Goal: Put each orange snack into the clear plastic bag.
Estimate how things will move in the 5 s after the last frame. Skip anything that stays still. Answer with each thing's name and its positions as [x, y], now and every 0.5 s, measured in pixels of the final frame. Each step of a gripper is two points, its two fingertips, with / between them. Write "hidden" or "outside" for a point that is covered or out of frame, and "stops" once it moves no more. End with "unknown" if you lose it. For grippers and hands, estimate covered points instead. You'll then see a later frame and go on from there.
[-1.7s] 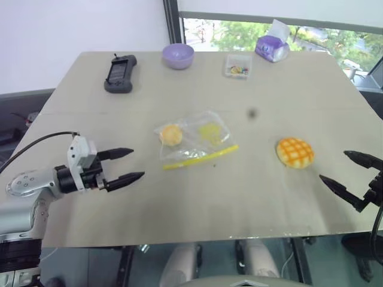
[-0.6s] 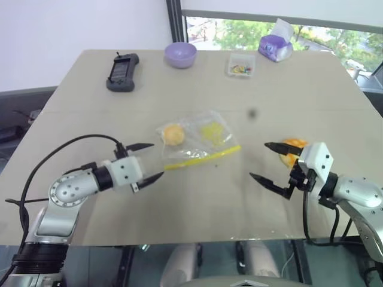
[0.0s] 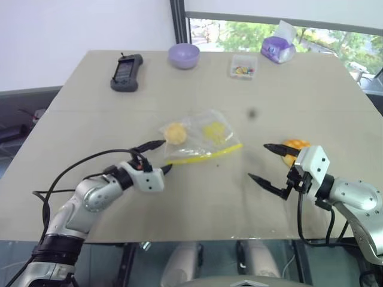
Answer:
clear zip bag with yellow seal: [200, 138] [197, 137] [195, 136] [198, 131] [202, 127] [198, 132] [193, 136] [199, 131] [209, 121] [217, 110] [220, 109]
orange crosshatched bun: [299, 154] [296, 153] [294, 152] [294, 152] [293, 152] [293, 151] [292, 151] stops
small round orange snack: [175, 134] [172, 135] [170, 136] [176, 134] [184, 131] [180, 136] [177, 140] [186, 135] [200, 127] [210, 118] [212, 117]
left gripper: [166, 141]/[173, 164] [161, 155]/[170, 177] [167, 160]/[176, 173] [184, 150]/[188, 149] [186, 138]/[188, 138] [179, 140]/[181, 139] [172, 141]/[174, 141] [170, 121]/[176, 130] [175, 107]/[184, 123] [186, 109]/[195, 124] [196, 111]/[208, 130]
right gripper: [248, 173]/[263, 145] [249, 173]/[265, 145] [248, 172]/[265, 144] [248, 168]/[266, 140] [241, 161]/[255, 136] [230, 144]/[237, 129] [219, 127]/[218, 123] [225, 116]/[225, 113] [231, 97]/[233, 94] [235, 82]/[237, 79] [237, 83]/[239, 80]

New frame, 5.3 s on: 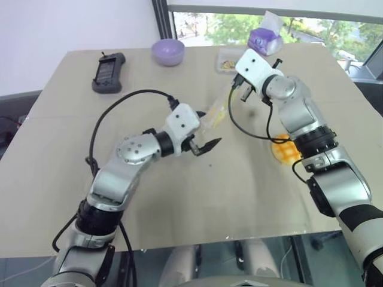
clear zip bag with yellow seal: [219, 109] [220, 109] [221, 111] [222, 115] [223, 118] [225, 117] [228, 113] [208, 124] [214, 136] stops
small round orange snack: [211, 118] [213, 115] [217, 117] [222, 119] [227, 121] [229, 120] [229, 116] [195, 131] [193, 137] [198, 136] [200, 137]
left gripper: [206, 113]/[222, 138] [207, 112]/[223, 130] [201, 115]/[215, 130] [197, 118]/[208, 136] [192, 122]/[202, 141] [198, 119]/[211, 135] [205, 112]/[207, 115] [186, 112]/[186, 116] [185, 127]/[186, 129] [189, 127]/[190, 130] [191, 126]/[192, 130]
right gripper: [236, 81]/[238, 78] [236, 81]/[239, 78] [236, 89]/[238, 85] [234, 98]/[237, 95] [233, 108]/[236, 105] [235, 107]/[238, 103] [237, 106]/[240, 102] [229, 121]/[228, 113] [240, 145]/[245, 134] [235, 136]/[237, 132] [219, 132]/[221, 128]

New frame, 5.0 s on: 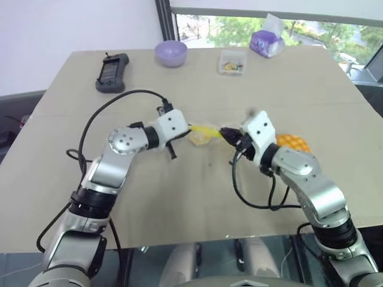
clear zip bag with yellow seal: [216, 135] [217, 135] [217, 133] [220, 132] [224, 133] [227, 134] [230, 130] [232, 127] stops
small round orange snack: [200, 137] [202, 138] [202, 138] [206, 137] [209, 137] [210, 136] [217, 135] [218, 133] [220, 131] stops
left gripper: [191, 126]/[192, 130] [193, 127]/[194, 131] [195, 127]/[196, 132] [198, 128]/[200, 131] [201, 127]/[202, 130] [199, 126]/[200, 129] [207, 121]/[209, 124] [208, 118]/[210, 122] [207, 117]/[209, 120] [207, 114]/[209, 117] [210, 115]/[211, 118]
right gripper: [219, 132]/[221, 128] [214, 135]/[223, 119] [216, 133]/[225, 117] [228, 136]/[236, 119] [242, 147]/[248, 129] [250, 139]/[254, 117] [232, 129]/[242, 115] [235, 128]/[249, 110] [242, 124]/[260, 103] [243, 124]/[259, 106] [240, 125]/[243, 123]

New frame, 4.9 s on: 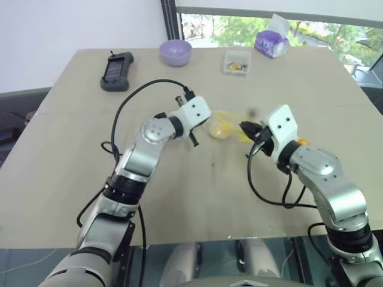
clear zip bag with yellow seal: [233, 125] [229, 129] [219, 131] [216, 130] [216, 128] [220, 126] stops
orange crosshatched bun: [294, 150] [293, 150] [291, 149] [290, 149] [291, 149] [291, 149] [293, 150] [286, 145] [249, 138] [237, 134] [233, 124]
small round orange snack: [221, 129] [216, 132] [205, 131] [202, 132] [200, 134] [200, 134] [200, 133] [201, 133] [203, 133] [206, 135] [205, 138]
left gripper: [208, 114]/[210, 117] [212, 122]/[213, 125] [206, 133]/[206, 134] [201, 133]/[202, 136] [197, 132]/[198, 135] [195, 130]/[196, 133] [192, 127]/[194, 130] [192, 126]/[194, 130] [195, 126]/[197, 129] [200, 129]/[201, 134] [202, 133]/[204, 138]
right gripper: [239, 125]/[242, 122] [237, 130]/[241, 128] [226, 140]/[230, 135] [224, 142]/[230, 129] [225, 141]/[232, 120] [239, 136]/[259, 112] [282, 154]/[311, 146] [282, 152]/[300, 146] [249, 149]/[263, 139] [237, 143]/[250, 134] [232, 134]/[245, 125]

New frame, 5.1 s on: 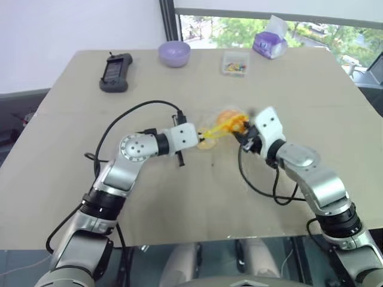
clear zip bag with yellow seal: [222, 126] [222, 125] [220, 130] [218, 126] [216, 126] [218, 126] [212, 123] [203, 121] [205, 119] [205, 120] [212, 116]
orange crosshatched bun: [232, 122] [227, 119] [227, 127] [226, 120] [220, 120] [227, 122] [221, 123] [211, 127] [211, 126] [212, 125] [216, 123]
small round orange snack: [205, 139] [213, 140] [205, 142] [206, 138] [205, 139] [205, 137] [198, 127] [189, 118] [190, 116] [189, 117] [216, 121]
left gripper: [202, 133]/[205, 139] [208, 131]/[211, 136] [206, 126]/[206, 133] [209, 126]/[208, 129] [212, 120]/[211, 123] [208, 121]/[207, 129] [196, 112]/[197, 118] [189, 106]/[191, 110] [190, 103]/[193, 107] [191, 104]/[193, 108] [193, 96]/[195, 103]
right gripper: [232, 132]/[244, 123] [226, 127]/[238, 118] [230, 136]/[242, 125] [227, 130]/[238, 121] [219, 133]/[229, 121] [219, 130]/[241, 112] [220, 137]/[236, 117] [216, 150]/[230, 129] [216, 147]/[229, 132] [224, 142]/[227, 139] [240, 137]/[243, 133]

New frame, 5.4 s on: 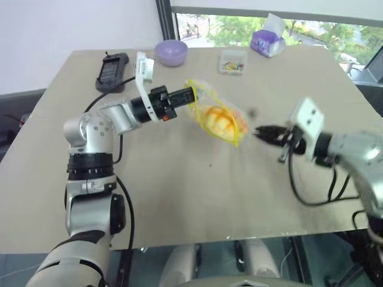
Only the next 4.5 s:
clear zip bag with yellow seal: [217, 113] [213, 117] [212, 117] [214, 116] [217, 113] [230, 119] [236, 123] [241, 103] [242, 108] [234, 129]
orange crosshatched bun: [220, 122] [217, 125] [215, 124] [218, 123] [223, 120] [247, 121] [254, 116] [252, 104] [253, 114] [245, 130]
small round orange snack: [238, 124] [208, 115] [201, 112] [201, 111] [200, 112] [211, 126] [221, 135] [223, 110] [226, 118] [220, 121]
left gripper: [194, 89]/[196, 99] [199, 95]/[201, 104] [199, 95]/[202, 104] [203, 95]/[205, 103] [205, 95]/[208, 102] [208, 106]/[211, 112] [217, 112]/[220, 119] [218, 93]/[220, 101] [218, 94]/[221, 102] [209, 138]/[209, 143]
right gripper: [253, 134]/[256, 128] [236, 146]/[247, 134] [228, 146]/[240, 134] [225, 142]/[238, 131] [235, 134]/[238, 132] [264, 130]/[267, 126] [274, 117]/[277, 111] [282, 97]/[286, 92] [282, 94]/[285, 90] [268, 149]/[269, 146]

